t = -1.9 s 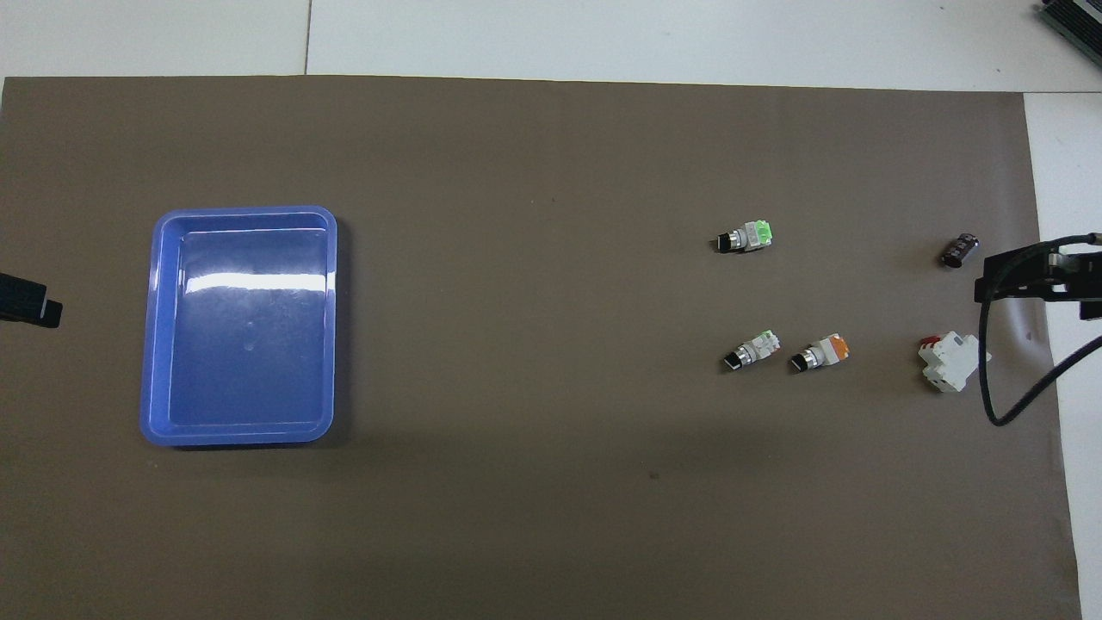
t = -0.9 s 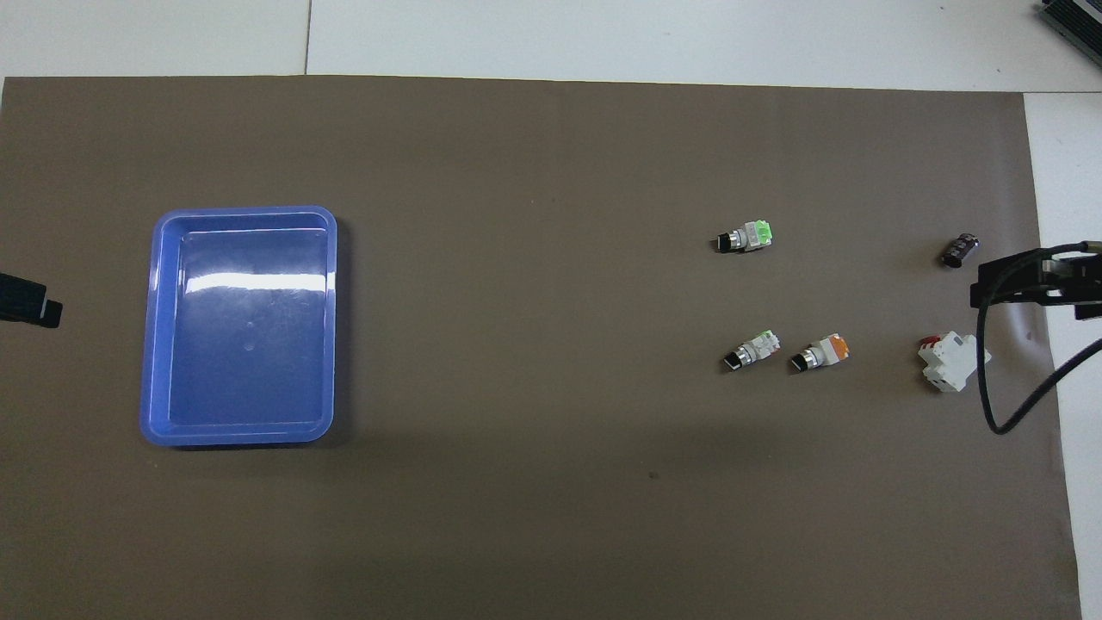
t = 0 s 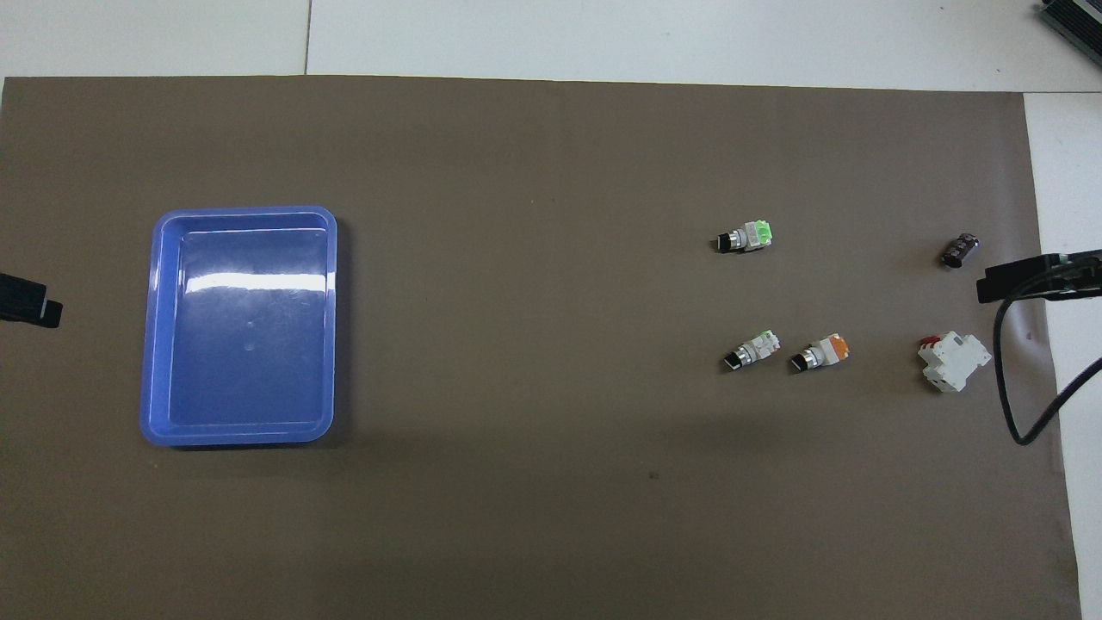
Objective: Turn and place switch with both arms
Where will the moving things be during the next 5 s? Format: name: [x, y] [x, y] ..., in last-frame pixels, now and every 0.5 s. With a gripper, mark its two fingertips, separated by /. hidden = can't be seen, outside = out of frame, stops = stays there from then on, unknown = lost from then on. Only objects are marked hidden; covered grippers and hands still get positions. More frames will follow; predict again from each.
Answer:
white and green switch with black knob: [751, 351] [751, 351] [751, 351] [751, 351] [751, 351] [751, 351] [721, 340] [686, 326] [598, 312] [549, 305] [488, 305]
robot's left gripper: [47, 314]/outside [47, 314]/outside [47, 314]/outside [47, 314]/outside [47, 314]/outside [47, 314]/outside [47, 314]/outside [47, 314]/outside [58, 325]/outside [101, 316]/[9, 312] [262, 285]/[196, 302]
robot's right gripper: [1079, 292]/[983, 295] [994, 318]/[918, 277] [827, 346]/[797, 283] [769, 373]/[749, 315] [775, 386]/[751, 330] [765, 385]/[747, 333] [750, 371]/[742, 351] [693, 347]/[687, 325] [589, 329]/[585, 303] [558, 322]/[555, 294] [479, 321]/[481, 291]

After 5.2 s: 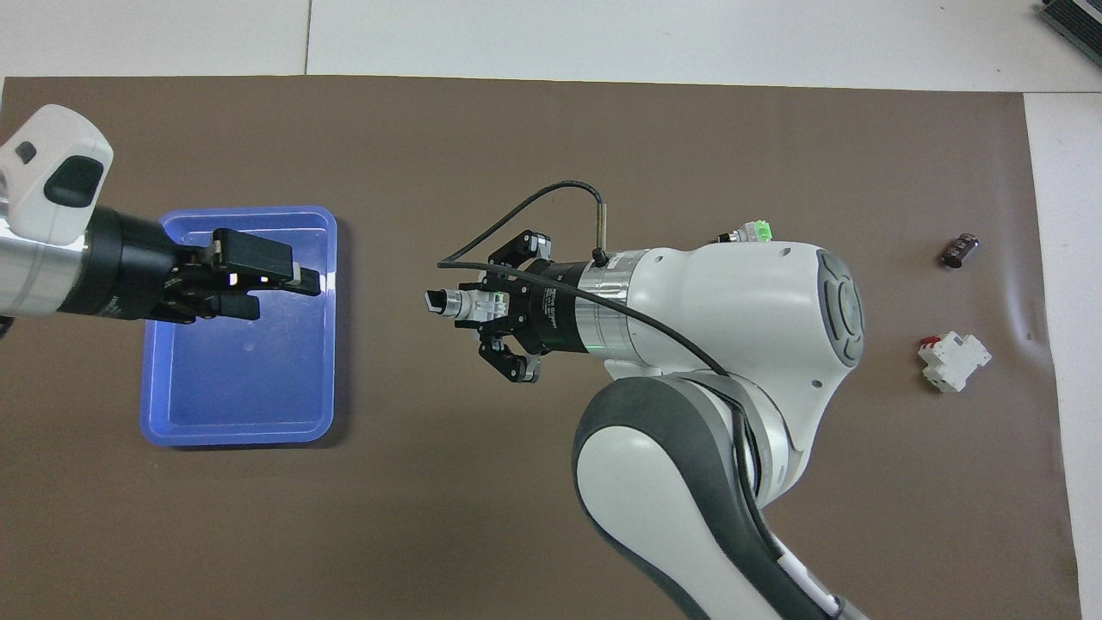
white and green switch with black knob: [468, 305] [448, 296] [431, 303] [424, 310] stops
robot's left gripper: [312, 283]/[255, 307] [349, 283]/[337, 296] [372, 254]/[363, 270] [384, 273]/[374, 290] [377, 281]/[375, 285] [377, 279]/[370, 292] [383, 295]/[371, 317] [382, 293]/[371, 315] [384, 280]/[373, 302] [379, 289]/[375, 296] [376, 291]/[372, 298]
robot's right gripper: [460, 323]/[463, 292] [436, 315]/[442, 284] [418, 321]/[425, 290] [412, 327]/[418, 295] [412, 326]/[418, 295] [409, 330]/[415, 298] stops

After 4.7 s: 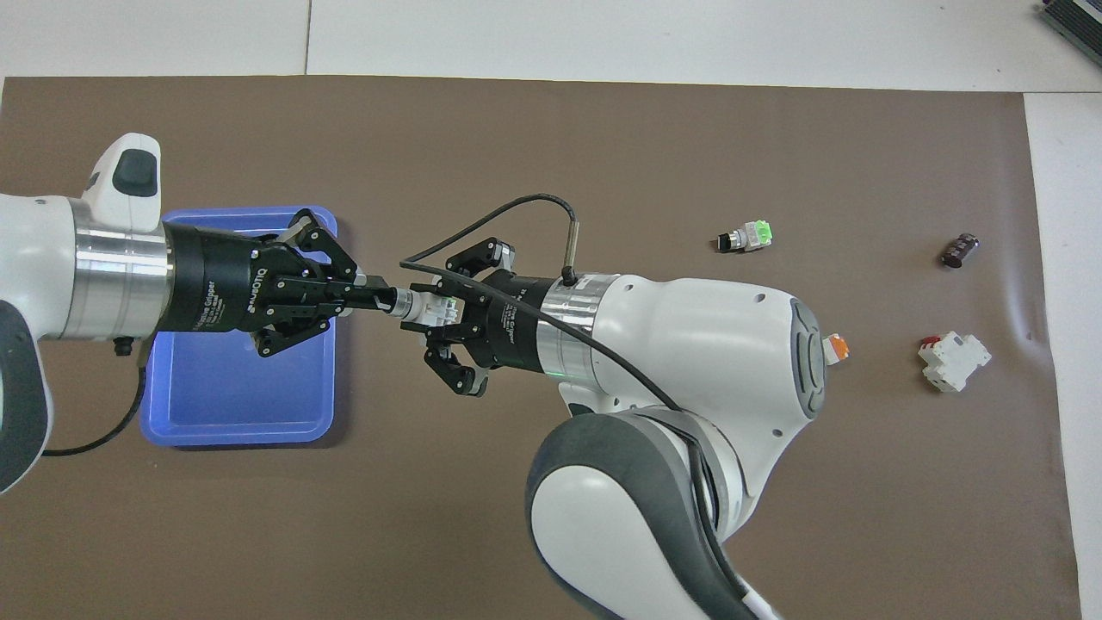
white and green switch with black knob: [422, 307] [416, 312] [411, 318] [404, 323] [397, 333] [387, 339] [346, 346] [309, 353] [261, 374] [266, 372] [284, 371]
robot's left gripper: [378, 289]/[374, 296] [376, 292]/[371, 298] [375, 299]/[369, 300] [373, 310]/[368, 306] [364, 325]/[360, 318] [360, 330]/[356, 322] [327, 342]/[324, 334] [284, 351]/[281, 343] [235, 377]/[233, 369] [242, 368]/[240, 361] [282, 375]/[281, 368]
robot's right gripper: [406, 326]/[413, 294] [402, 330]/[410, 298] [398, 336]/[405, 304] [395, 342]/[402, 311] [386, 353]/[393, 321] [383, 355]/[389, 323] [413, 343]/[436, 250] [548, 293]/[550, 199] [769, 278]/[721, 217] [983, 299]/[901, 272] [1092, 328]/[993, 308]

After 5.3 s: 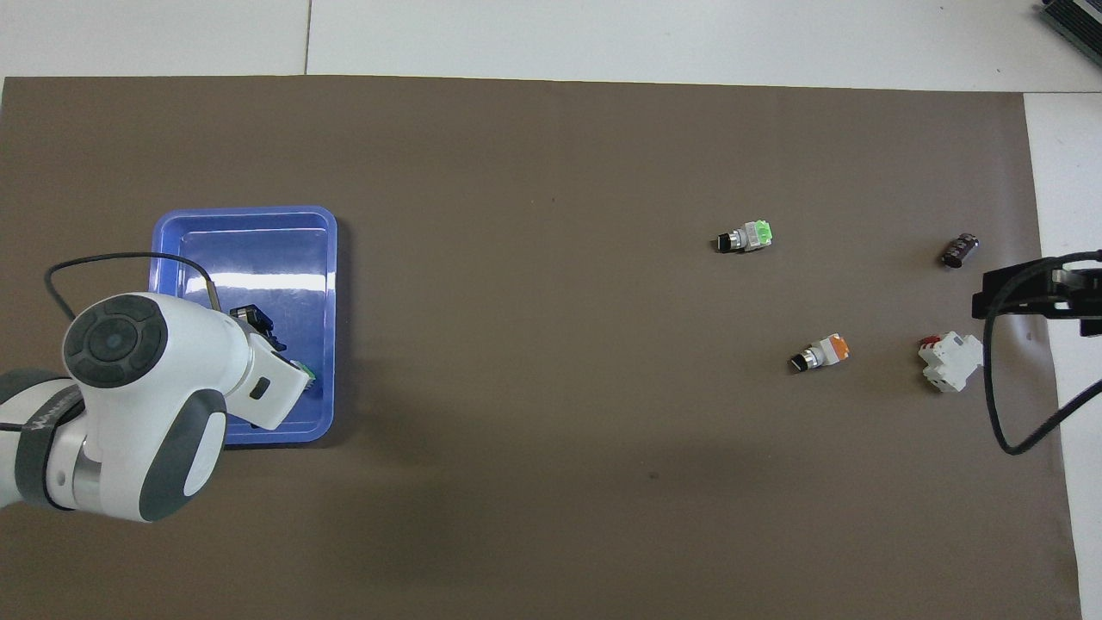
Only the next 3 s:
robot's left gripper: [285, 389]/[278, 353] [256, 402]/[228, 337] [235, 404]/[169, 370] [182, 336]/[99, 317] [140, 284]/[48, 273] [121, 288]/[26, 287] [131, 296]/[34, 292]

